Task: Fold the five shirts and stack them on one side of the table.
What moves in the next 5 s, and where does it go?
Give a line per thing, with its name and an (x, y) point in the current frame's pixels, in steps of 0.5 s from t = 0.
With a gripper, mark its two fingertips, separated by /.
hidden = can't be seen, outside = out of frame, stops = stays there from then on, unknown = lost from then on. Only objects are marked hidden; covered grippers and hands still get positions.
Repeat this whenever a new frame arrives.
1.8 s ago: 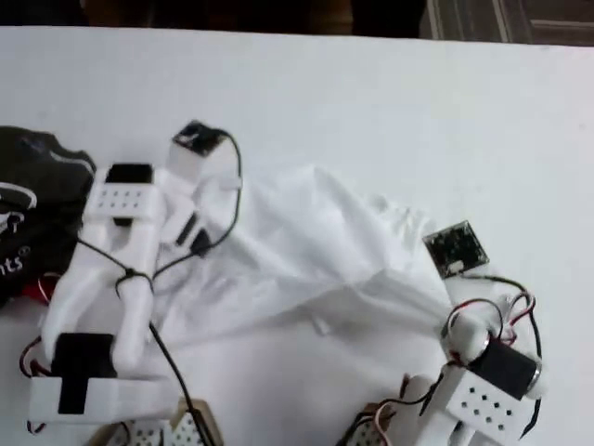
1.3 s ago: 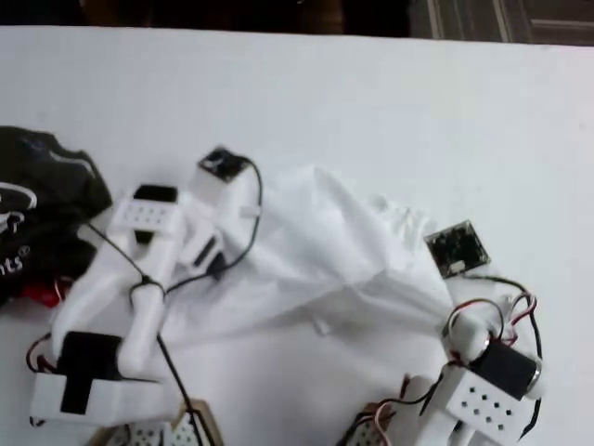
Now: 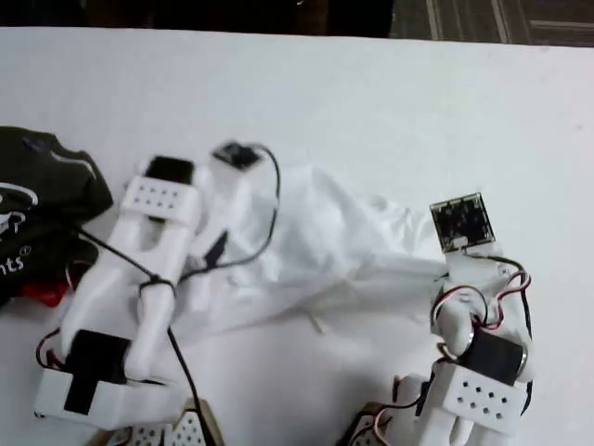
left gripper: (212, 283)/(202, 281) (215, 302)/(186, 294) (218, 320)/(170, 308) (223, 302)/(173, 289) (226, 284)/(175, 270) (213, 272)/(184, 264) (202, 263)/(191, 261) (210, 263)/(182, 259) (217, 264)/(177, 257) (214, 260)/(189, 250) (197, 237)/(188, 235)

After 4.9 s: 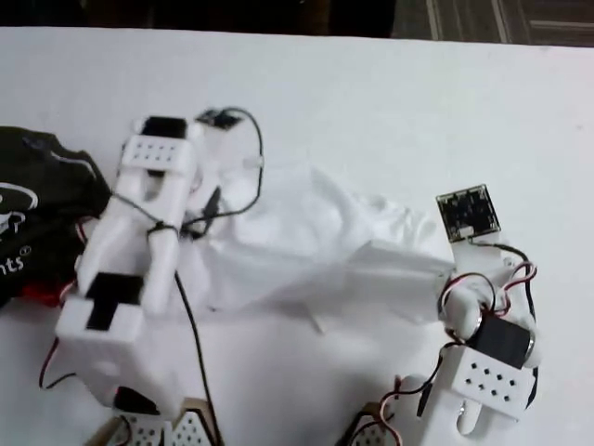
white printed T-shirt: (299, 243) (289, 241) (280, 238) (265, 236) (258, 238) stops
left gripper: (200, 239)/(190, 238) (188, 228)/(179, 226) (177, 217)/(168, 214) (157, 222)/(149, 219) (130, 232)/(121, 231) stops
right gripper: (452, 272)/(461, 269) (419, 258)/(428, 254) (386, 243)/(396, 239) (347, 245)/(357, 240) (351, 221)/(374, 212) (367, 212)/(397, 204) (357, 219)/(391, 211) (340, 226)/(375, 214) (338, 239)/(368, 228) (338, 224)/(367, 214) (338, 202)/(367, 193)

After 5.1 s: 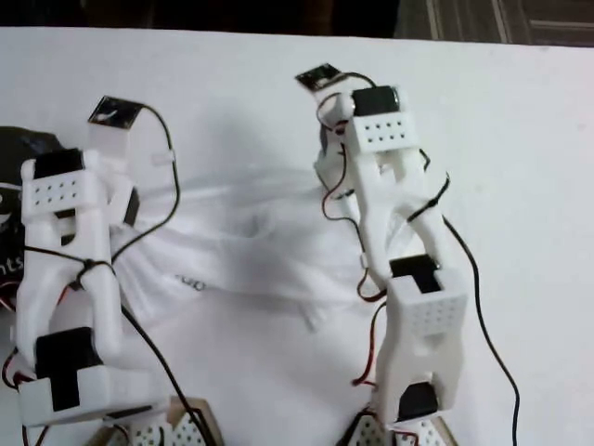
white printed T-shirt: (257, 239) (257, 239) (257, 239) (257, 239) (260, 233) (266, 214) (281, 196) (300, 185) (288, 197) (192, 251) (190, 256)
left gripper: (125, 233)/(117, 232) (125, 233)/(117, 232) (125, 233)/(117, 232) (125, 233)/(117, 232) (125, 218)/(116, 216) (115, 178)/(106, 176) (102, 140)/(91, 138) (90, 113)/(76, 112) (77, 100)/(62, 100) (95, 138)/(82, 136) (85, 167)/(72, 166)
right gripper: (338, 198)/(367, 189) (310, 254)/(329, 243) (313, 238)/(329, 230) (323, 236)/(332, 232) (344, 190)/(354, 185) (386, 136)/(398, 132) (447, 90)/(463, 88) (512, 52)/(532, 52) (581, 43)/(592, 44) (560, 72)/(575, 73) (350, 187)/(375, 177)

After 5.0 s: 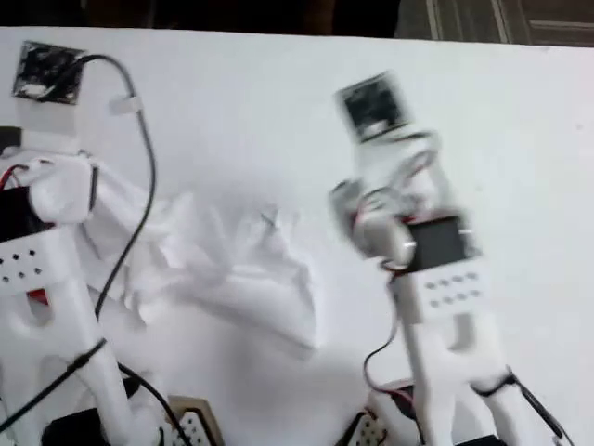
white printed T-shirt: (190, 256) (186, 257) (204, 253) (256, 244) (308, 234) (337, 228) (333, 228) stops
left gripper: (85, 167)/(72, 166) (74, 185)/(62, 185) (87, 200)/(76, 201) (137, 214)/(126, 212) (186, 227)/(176, 224) (214, 238)/(200, 230) (210, 246)/(185, 228) (207, 254)/(170, 226) (199, 252)/(179, 240) (198, 259)/(172, 248) (197, 269)/(164, 256)
right gripper: (350, 187)/(375, 177) (286, 249)/(311, 230) (273, 277)/(297, 255) (337, 253)/(356, 239) (401, 229)/(415, 223) (440, 215)/(452, 214) (444, 215)/(456, 213) stops

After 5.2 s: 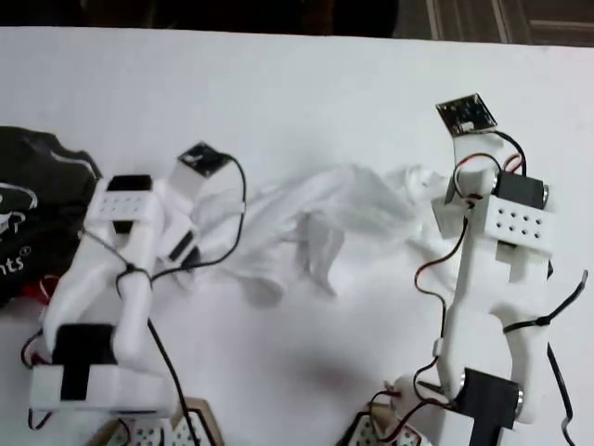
left gripper: (196, 273)/(163, 261) (204, 288)/(173, 274) (200, 282)/(190, 277) (194, 268)/(185, 263) (188, 254)/(179, 249) (186, 248)/(177, 243) (186, 248)/(177, 243) (186, 248)/(177, 243) (185, 246)/(177, 242) (184, 245)/(176, 240) (179, 230)/(171, 225)
right gripper: (446, 217)/(459, 215) (446, 217)/(459, 215) (415, 245)/(433, 240) (369, 265)/(390, 255) (323, 286)/(346, 271) (308, 290)/(328, 276) (314, 285)/(328, 275) (320, 277)/(329, 271) (328, 260)/(337, 254) (335, 242)/(345, 237) (350, 214)/(361, 208)

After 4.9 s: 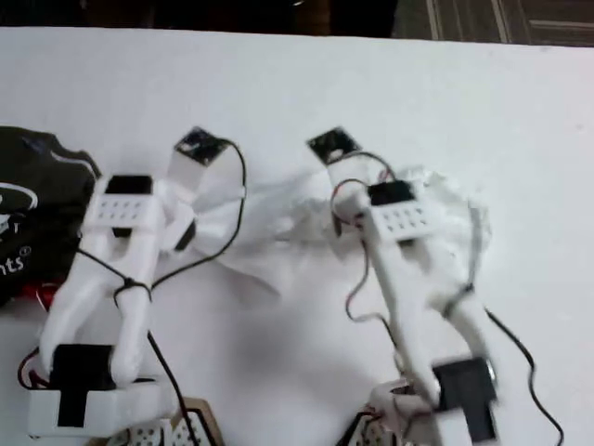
white printed T-shirt: (332, 226) (325, 205) (317, 185) (304, 180) (312, 202) (308, 221) (303, 240) (303, 234) (302, 228) (302, 239) (304, 251)
left gripper: (184, 243)/(175, 239) (162, 175)/(151, 170) (143, 123)/(129, 118) (104, 121)/(88, 119) (77, 155)/(55, 140) (108, 164)/(90, 156) (139, 174)/(125, 171) (161, 161)/(149, 158) (183, 149)/(173, 146) (191, 173)/(183, 170) (187, 216)/(178, 214)
right gripper: (342, 229)/(352, 223) (384, 154)/(399, 150) (420, 90)/(439, 85) (459, 74)/(484, 57) (510, 129)/(541, 104) (468, 118)/(494, 97) (426, 107)/(447, 89) (406, 115)/(423, 104) (387, 123)/(400, 118) (378, 157)/(390, 153) (381, 209)/(394, 204)

